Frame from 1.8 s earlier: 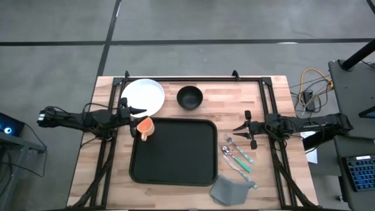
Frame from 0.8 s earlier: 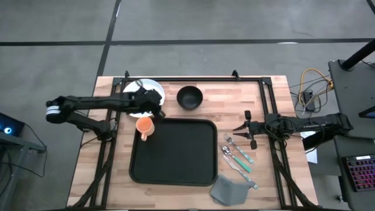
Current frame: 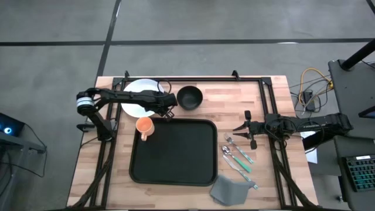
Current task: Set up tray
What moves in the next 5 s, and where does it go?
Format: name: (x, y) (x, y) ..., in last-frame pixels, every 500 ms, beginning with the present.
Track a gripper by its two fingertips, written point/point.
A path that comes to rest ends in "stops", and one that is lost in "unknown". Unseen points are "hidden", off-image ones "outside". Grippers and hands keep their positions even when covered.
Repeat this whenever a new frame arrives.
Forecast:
white plate: (142, 98) (142, 98) (142, 98) (142, 98) (143, 97) (146, 95) (154, 87) (160, 83) (174, 94) (178, 113) (183, 131)
robot's left gripper: (160, 106)/(163, 108) (159, 105)/(162, 107) (158, 106)/(161, 109) (157, 108)/(160, 110) (158, 110)/(158, 110) (162, 106)/(162, 106) (167, 98)/(167, 98) (171, 94)/(171, 94) (179, 111)/(179, 111) (183, 134)/(183, 134) (185, 152)/(185, 152)

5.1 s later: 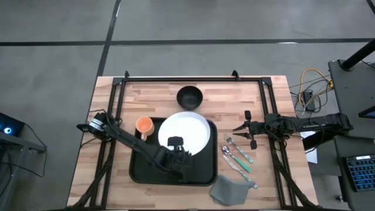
white plate: (184, 135) (176, 146) (168, 157) (163, 158) (158, 159) stops
robot's left gripper: (184, 155)/(184, 155) (176, 169)/(176, 169) (168, 179)/(168, 179) (162, 184)/(162, 184) (161, 183)/(161, 184) (159, 181)/(160, 184) (160, 182)/(161, 187) (161, 181)/(161, 186) (175, 158)/(176, 163) (177, 138)/(177, 143) (164, 127)/(164, 132)

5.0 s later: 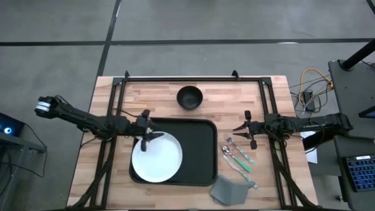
robot's left gripper: (164, 127)/(164, 132) (155, 123)/(155, 128) (144, 123)/(143, 128) (142, 121)/(141, 125) (144, 124)/(143, 129) (146, 126)/(146, 131) (148, 129)/(148, 133) stops
robot's right gripper: (233, 134)/(232, 131) (233, 134)/(232, 131) (233, 134)/(232, 131) (233, 134)/(232, 131) (233, 134)/(232, 131) (233, 134)/(232, 131) (232, 133)/(232, 130) (232, 132)/(232, 130) (235, 125)/(234, 122) (228, 123)/(228, 117) (219, 120)/(220, 112)

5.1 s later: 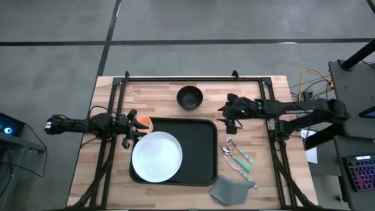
black bowl: (190, 98) (190, 98) (190, 98) (191, 98) (193, 98) (192, 100) (185, 106) (177, 120) (168, 135) (161, 145) (158, 149)
robot's right gripper: (217, 119)/(217, 111) (200, 113)/(200, 105) (190, 114)/(189, 107) (191, 113)/(191, 106) (190, 112)/(191, 109) (190, 111)/(190, 111) (183, 120)/(183, 120) (179, 135)/(179, 135) (171, 151)/(171, 151) (167, 160)/(167, 160) (164, 163)/(164, 163)

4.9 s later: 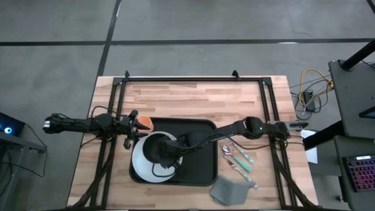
robot's right gripper: (164, 163)/(164, 163) (164, 166)/(164, 166) (164, 167)/(164, 167) (163, 168)/(162, 166) (162, 169)/(160, 164) (164, 167)/(162, 162) (176, 164)/(175, 158) (198, 168)/(198, 162) (208, 171)/(209, 165) (219, 170)/(221, 164) (229, 188)/(231, 183)

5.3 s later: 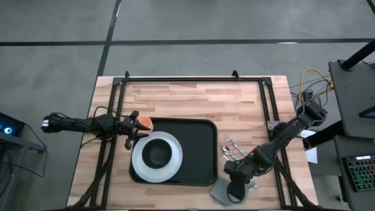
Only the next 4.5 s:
gray cloth napkin: (230, 191) (230, 191) (230, 191) (229, 190) (222, 187) (208, 179) (208, 169) (209, 162) (208, 157) (207, 156)
robot's right gripper: (232, 190)/(235, 185) (233, 189)/(237, 181) (233, 191)/(235, 185) (235, 194)/(235, 194) (220, 187)/(220, 187) (209, 179)/(209, 179) (202, 161)/(202, 161) (208, 159)/(208, 159) (207, 153)/(207, 153) (206, 153)/(208, 150)

